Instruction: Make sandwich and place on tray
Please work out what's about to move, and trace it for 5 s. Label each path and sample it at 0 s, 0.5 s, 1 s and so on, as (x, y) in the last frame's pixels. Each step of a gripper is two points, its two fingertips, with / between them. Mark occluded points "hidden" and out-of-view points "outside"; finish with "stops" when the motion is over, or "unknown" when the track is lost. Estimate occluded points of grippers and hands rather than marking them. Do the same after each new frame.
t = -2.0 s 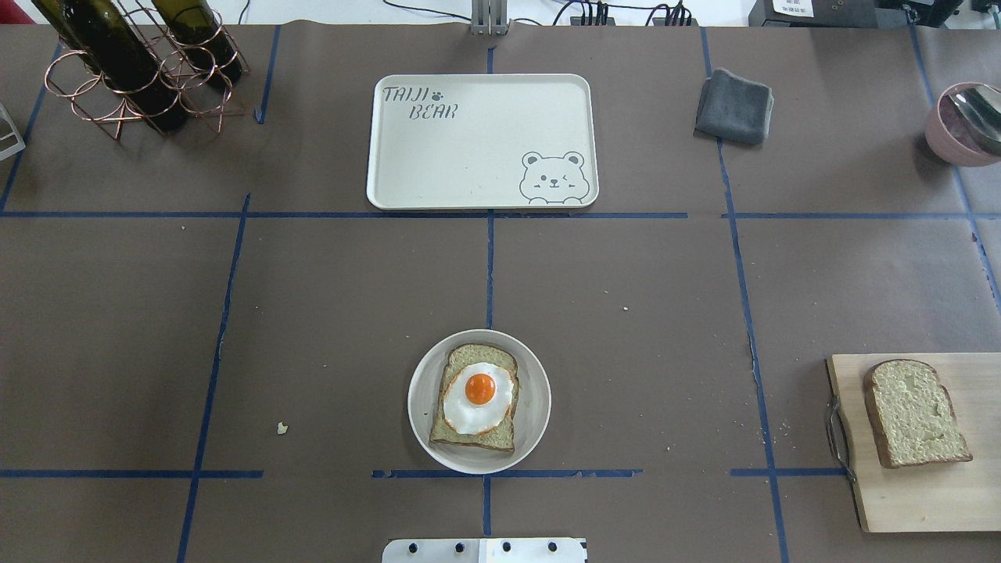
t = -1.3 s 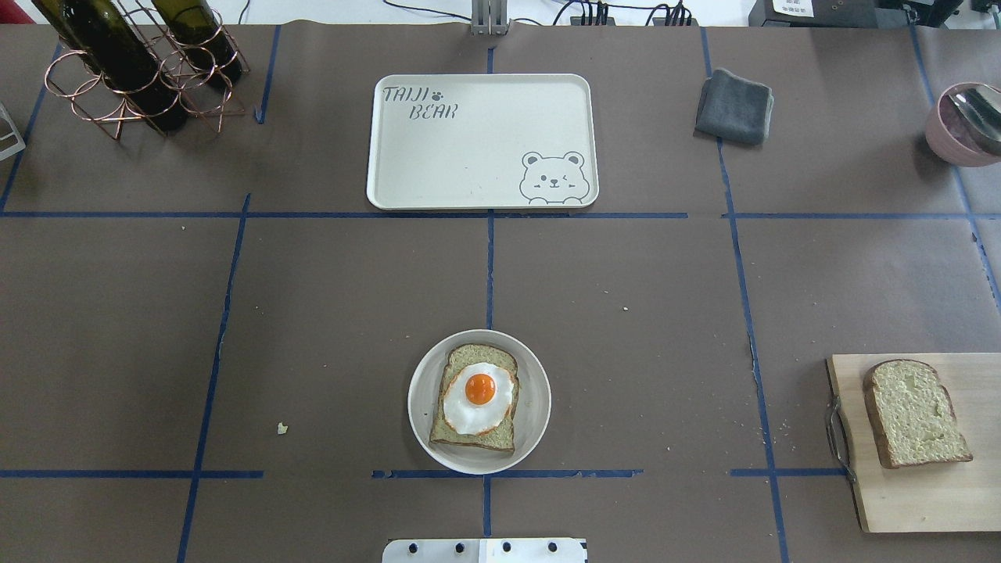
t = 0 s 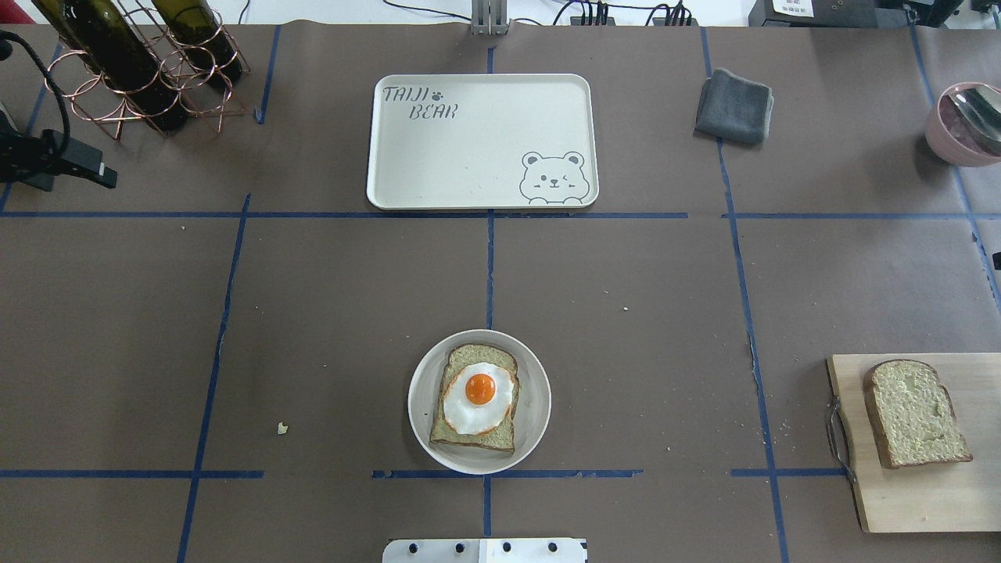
plain bread slice: (915, 414) (915, 414) (915, 414) (915, 414) (915, 415) (915, 416) (912, 417) (893, 394) (853, 337) (794, 293) (623, 316)
robot's left gripper: (91, 200)/(150, 195) (141, 221)/(198, 210) (147, 223)/(204, 211) stops
robot's right gripper: (982, 290)/outside (957, 364)/outside (930, 398)/(981, 400) (936, 409)/(968, 411) (937, 417)/(963, 417) (937, 419)/(963, 419) (944, 417)/(950, 417) (932, 408)/(938, 408) (930, 363)/(934, 363) (817, 272)/(820, 273) (637, 290)/(642, 291)

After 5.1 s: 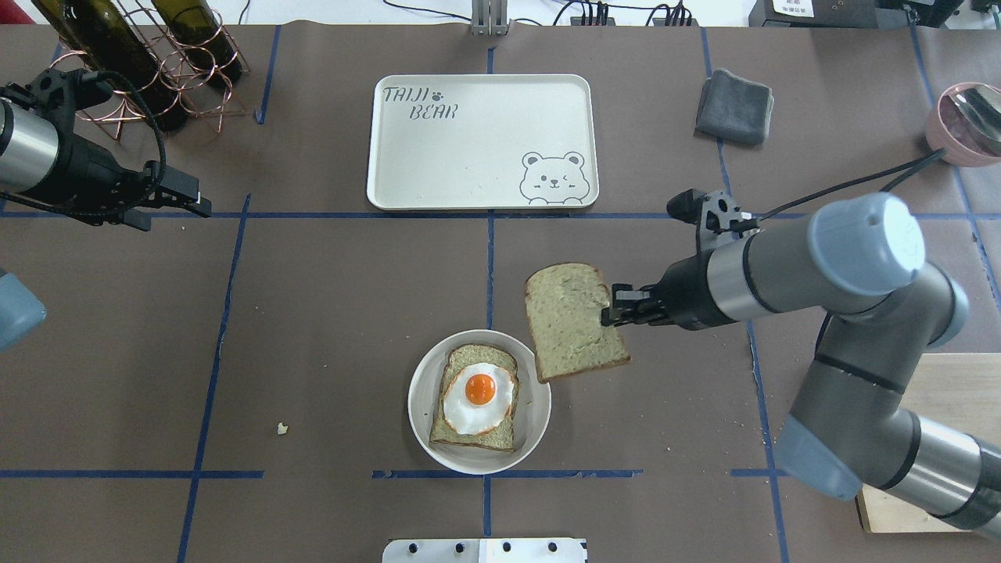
plain bread slice: (574, 322) (490, 374) (479, 384) (478, 386) (477, 386) (477, 386) (477, 386) (477, 386) (479, 386) (484, 384) (497, 374)
robot's left gripper: (150, 224)/(206, 211) (150, 224)/(206, 212) (151, 224)/(207, 211) (174, 222)/(230, 212) (267, 275)/(324, 265) (347, 343)/(395, 333) (387, 381)/(417, 376) (403, 396)/(425, 393) (413, 413)/(431, 411) (421, 412)/(428, 411) (429, 398)/(434, 397)
robot's right gripper: (602, 318)/(606, 319) (519, 367)/(523, 367) (512, 380)/(517, 381) (503, 356)/(550, 361) (567, 292)/(630, 301) (647, 260)/(713, 255) (677, 249)/(744, 242) (689, 248)/(755, 242) (692, 244)/(759, 239) stops

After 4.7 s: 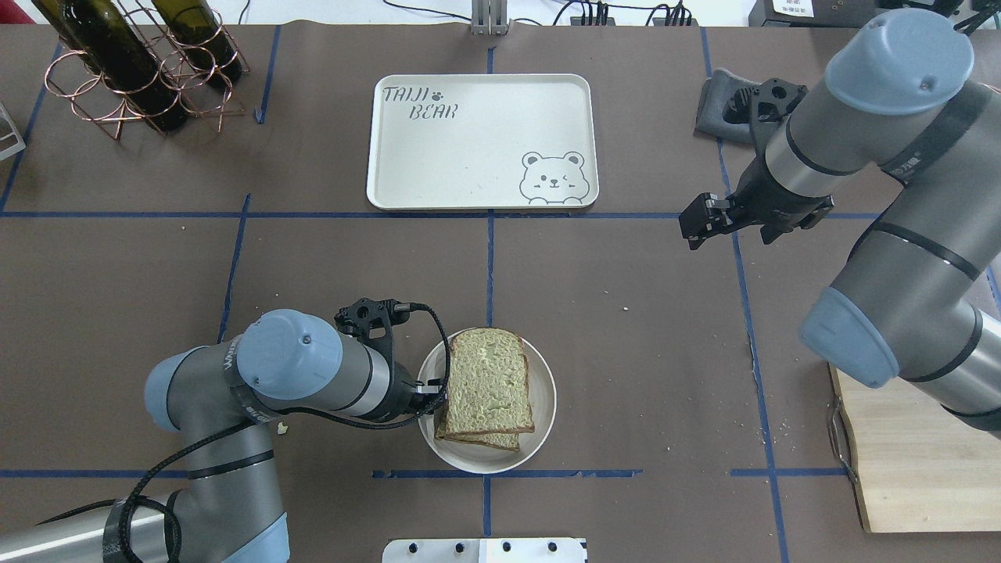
plain bread slice: (488, 382) (503, 368) (500, 299) (494, 221) (478, 150) (468, 113) (469, 120) stops
round white plate: (486, 400) (495, 388) (498, 320) (500, 243) (486, 169) (477, 130) stops
bread slice with egg topping: (482, 399) (490, 389) (494, 322) (497, 244) (484, 171) (475, 132) stops
robot's left gripper: (423, 408)/(430, 407) (432, 392)/(436, 391) (431, 354)/(435, 352) (442, 277)/(445, 274) (450, 194)/(451, 190) (454, 177)/(456, 173) (453, 181)/(455, 176) (446, 188)/(462, 158) (395, 220)/(434, 181) (337, 214)/(392, 190) (241, 173)/(305, 167)
robot's right gripper: (694, 242)/(761, 237) (701, 239)/(768, 234) (736, 233)/(804, 226) (801, 230)/(868, 218) (818, 229)/(885, 217) (818, 229)/(885, 217) (817, 228)/(884, 216) (817, 228)/(884, 216) (825, 228)/(893, 216) (901, 227)/(967, 211) outside

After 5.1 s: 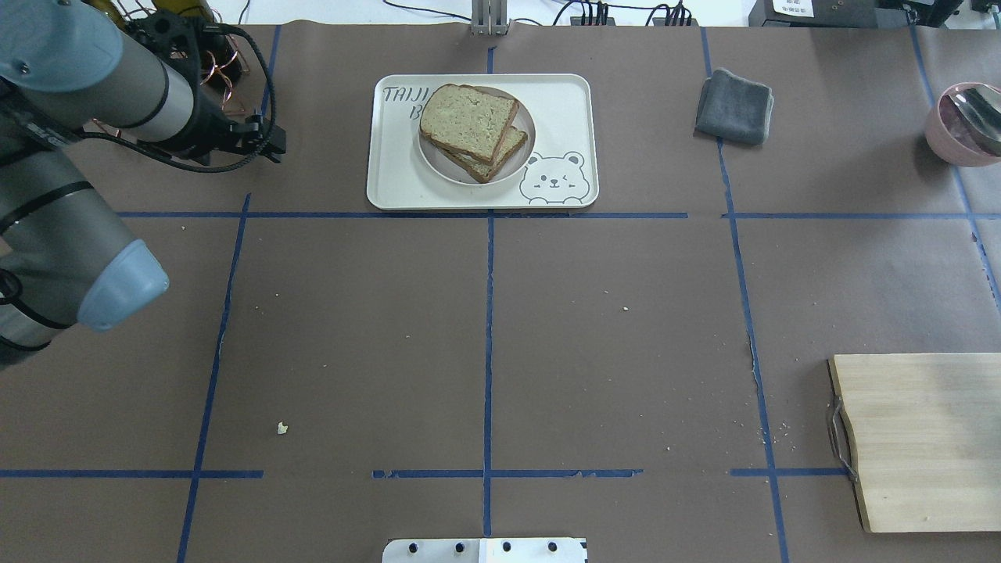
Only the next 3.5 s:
robot's left gripper: (209, 158)/(274, 156) (43, 122)/(114, 133) outside outside outside stops

